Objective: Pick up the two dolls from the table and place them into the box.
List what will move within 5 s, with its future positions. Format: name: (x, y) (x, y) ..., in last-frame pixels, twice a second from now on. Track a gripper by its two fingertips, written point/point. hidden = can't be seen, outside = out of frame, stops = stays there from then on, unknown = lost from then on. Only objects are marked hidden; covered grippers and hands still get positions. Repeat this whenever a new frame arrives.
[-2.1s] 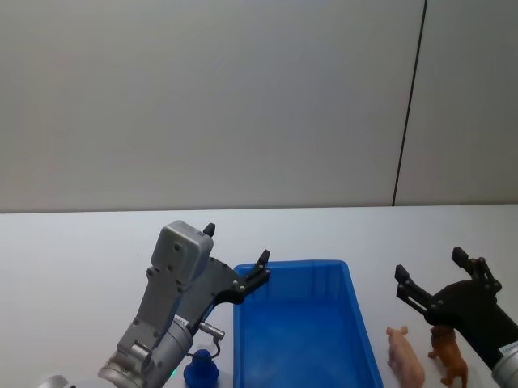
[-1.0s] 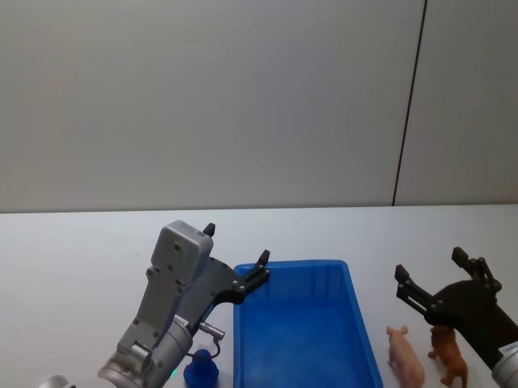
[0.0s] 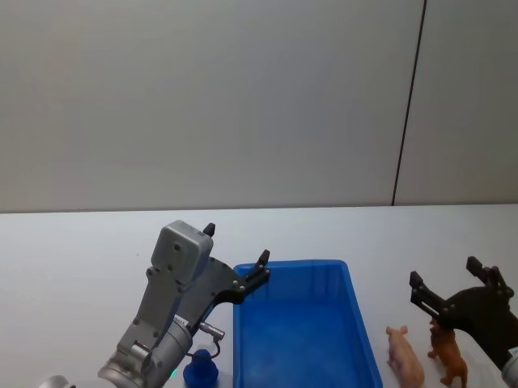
brown toy lion: (447, 351) (447, 351) (446, 350) (445, 349) (443, 348) (427, 322) (408, 291) (359, 305) (303, 341) (300, 340) (297, 339)
robot's right gripper: (413, 277)/(466, 262) (423, 299)/(477, 286) (432, 327)/(486, 314) (435, 350)/(483, 339) (436, 363)/(461, 357) (437, 349)/(453, 345) (416, 305)/(431, 299) (360, 294)/(374, 286) (320, 303)/(350, 285) (339, 303)/(387, 280) (371, 314)/(422, 294)

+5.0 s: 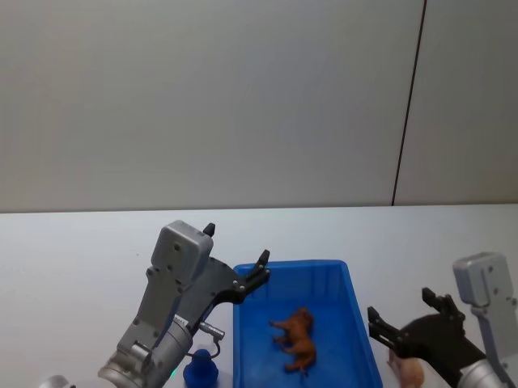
brown toy lion: (297, 339) (297, 339) (297, 339) (297, 339) (297, 339) (297, 339) (294, 338) (285, 333) stops
pink toy pig: (405, 359) (405, 359) (405, 359) (404, 351) (401, 331) (398, 312) (378, 318) (331, 364) (319, 375) stops
robot's right gripper: (371, 314)/(422, 294) (386, 338)/(438, 321) (388, 360)/(439, 344) (385, 374)/(424, 361) (400, 367)/(419, 360) (405, 335)/(425, 329) (371, 307)/(390, 298) (322, 300)/(349, 285) (323, 299)/(371, 275) (362, 291)/(413, 273) (380, 289)/(433, 274)

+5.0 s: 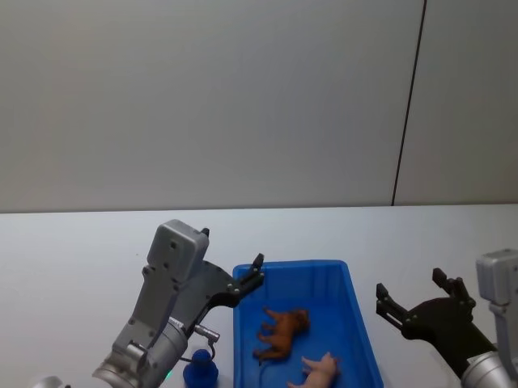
blue toy figure: (201, 371) (201, 371) (201, 371) (201, 371) (201, 371) (201, 371) (202, 369) (208, 351) (226, 311) (261, 299) (332, 339)
robot's left gripper: (204, 233)/(256, 258) (189, 251)/(240, 275) (177, 277)/(227, 301) (172, 305)/(220, 328) (169, 321)/(216, 344) (180, 335)/(220, 356) (194, 353)/(211, 362) (201, 336)/(211, 342) (219, 291)/(226, 295) (255, 259)/(272, 271) (269, 242)/(307, 272)

